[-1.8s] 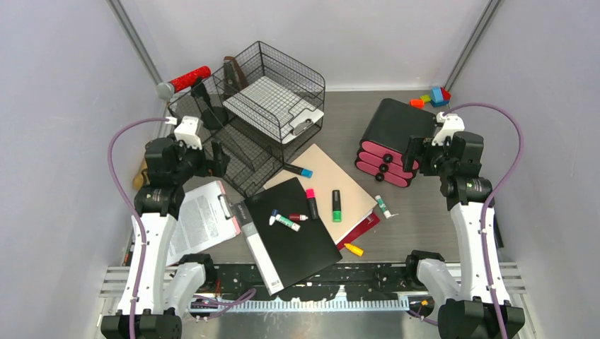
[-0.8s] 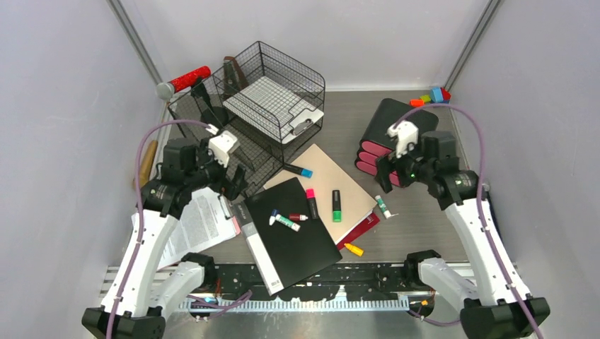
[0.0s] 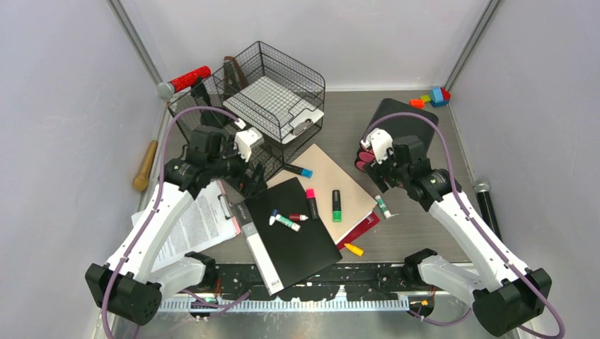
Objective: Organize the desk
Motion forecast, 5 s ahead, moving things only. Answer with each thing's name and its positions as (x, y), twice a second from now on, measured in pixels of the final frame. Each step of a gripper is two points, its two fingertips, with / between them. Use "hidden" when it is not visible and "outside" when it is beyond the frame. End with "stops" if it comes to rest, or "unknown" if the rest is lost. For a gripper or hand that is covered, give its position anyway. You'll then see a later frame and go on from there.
green-capped highlighter: (337, 206) (337, 206) (337, 206) (337, 206) (337, 206) (337, 206) (337, 206) (337, 206) (337, 206) (338, 206) (337, 194)
robot's right gripper: (377, 177)/(396, 161) (376, 176)/(383, 162) (382, 167)/(385, 156) (386, 166)/(388, 155) (386, 162)/(388, 154) (381, 168)/(382, 160) (363, 194)/(367, 173) (329, 212)/(337, 190) (327, 207)/(339, 190) (331, 207)/(341, 196) (328, 197)/(333, 191)

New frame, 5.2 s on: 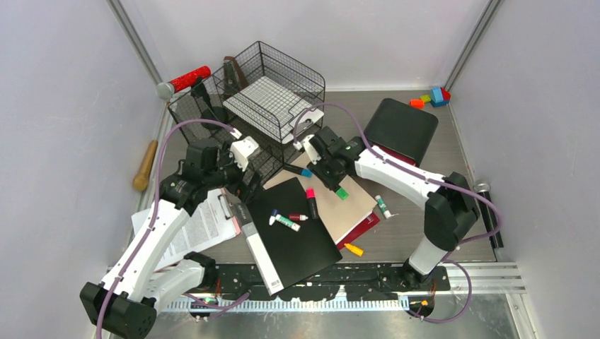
green-capped highlighter: (335, 185) (363, 153) (387, 155) (387, 164) (387, 166) hidden (387, 166) (387, 166) hidden hidden (387, 166)
pink-capped highlighter: (312, 204) (312, 204) (312, 204) (312, 204) (312, 204) (312, 204) (312, 204) (314, 204) (321, 182) (343, 148) (380, 143)
robot's left gripper: (244, 167)/(263, 188) (243, 167)/(263, 187) (244, 167)/(263, 187) (244, 166)/(263, 186) (238, 161)/(259, 180) (229, 157)/(253, 173) (232, 157)/(255, 174) stops
robot's right gripper: (328, 185)/(333, 179) (358, 147)/(364, 140) (380, 154)/(386, 147) (373, 157)/(389, 140) (325, 167)/(339, 150) (303, 194)/(319, 182) (302, 201)/(315, 192) (307, 200)/(313, 196) (311, 180)/(316, 174) (332, 140)/(338, 132) (368, 136)/(374, 129)

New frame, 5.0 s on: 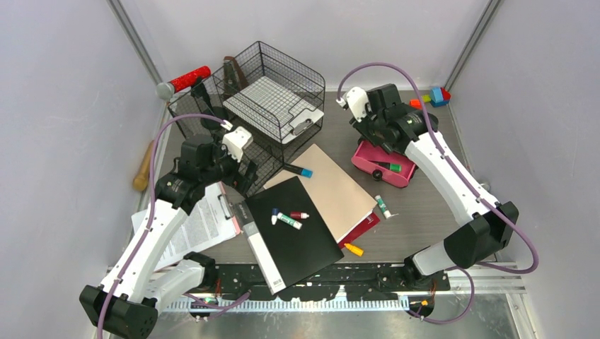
pink-capped highlighter: (382, 143) (385, 151) (381, 157) (381, 157) hidden hidden hidden hidden hidden hidden hidden
robot's right gripper: (369, 136)/(375, 129) (375, 148)/(381, 141) (374, 156)/(387, 139) (365, 161)/(377, 144) (341, 198)/(347, 179) (313, 186)/(322, 170) (304, 178)/(313, 164) (304, 177)/(309, 167) (306, 176)/(309, 170) (323, 163)/(328, 156) (363, 150)/(368, 142)

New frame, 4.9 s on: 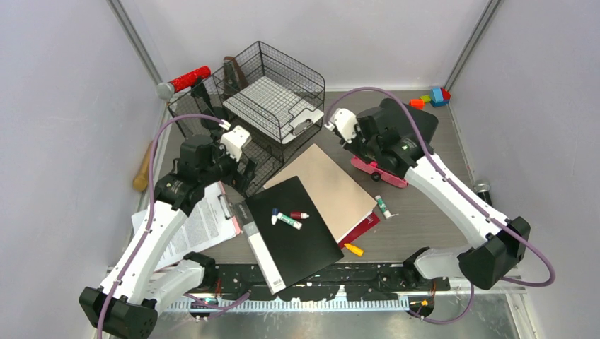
robot's right gripper: (359, 150)/(365, 143) (390, 156)/(396, 149) (392, 165)/(399, 156) (389, 166)/(399, 153) (360, 180)/(369, 165) (348, 200)/(354, 185) (351, 198)/(356, 184) (359, 188)/(365, 175) (370, 174)/(376, 162) (371, 172)/(377, 160) (374, 180)/(378, 165)

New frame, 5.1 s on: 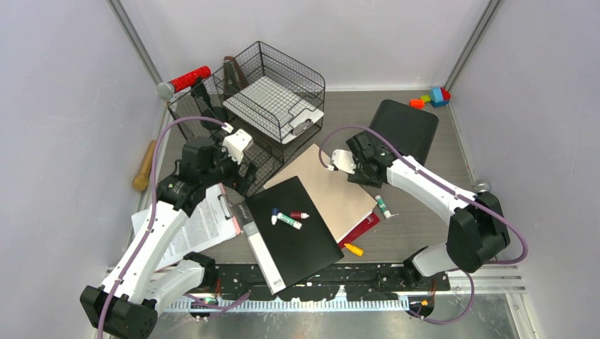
robot's right gripper: (376, 179)/(380, 164) (383, 179)/(381, 165) (387, 176)/(384, 164) (391, 176)/(385, 164) (393, 175)/(386, 163) (393, 170)/(390, 164) (393, 170)/(390, 165) (393, 174)/(387, 164) (390, 172)/(386, 164) (390, 172)/(386, 164) (384, 181)/(381, 173)

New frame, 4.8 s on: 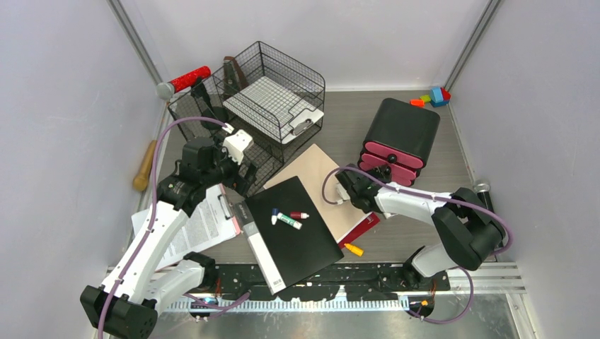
robot's left gripper: (233, 159)/(255, 177) (233, 159)/(255, 177) (233, 159)/(255, 177) (233, 159)/(255, 177) (230, 159)/(253, 177) (214, 152)/(241, 166) stops
robot's right gripper: (388, 174)/(385, 166) (378, 188)/(374, 180) (374, 197)/(370, 185) (352, 204)/(352, 185) (316, 224)/(318, 207) (304, 225)/(306, 213) (301, 222)/(303, 211) (300, 219)/(302, 209) (301, 216)/(302, 211) (315, 197)/(317, 192) (348, 162)/(351, 157)

